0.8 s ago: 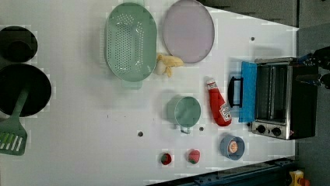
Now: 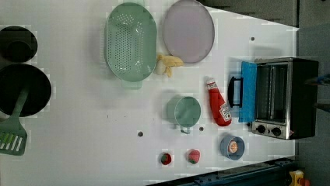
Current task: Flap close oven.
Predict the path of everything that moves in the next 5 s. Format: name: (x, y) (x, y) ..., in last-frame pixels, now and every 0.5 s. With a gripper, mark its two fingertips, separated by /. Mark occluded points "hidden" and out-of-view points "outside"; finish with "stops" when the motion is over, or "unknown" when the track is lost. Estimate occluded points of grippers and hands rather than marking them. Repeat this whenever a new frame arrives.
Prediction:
blue oven door with black handle: (247, 92) (247, 92) (247, 92) (247, 92) (247, 92) (247, 92) (247, 92) (252, 92) (258, 93) (269, 93) (272, 94)
robot gripper: (305, 82)/(316, 106) (283, 79)/(292, 100) (262, 77)/(268, 94) (241, 78)/(246, 93) (225, 83)/(230, 96) (228, 85)/(232, 97) (231, 86)/(235, 98) (241, 84)/(245, 96) (254, 80)/(258, 94) (279, 72)/(283, 89) (284, 69)/(288, 86)

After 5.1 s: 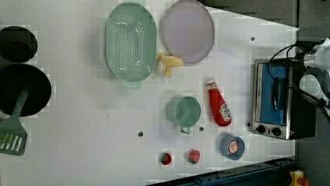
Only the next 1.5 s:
robot gripper: (283, 69)/(288, 86) (267, 64)/(282, 77) (291, 59)/(304, 80) (316, 73)/(327, 97)

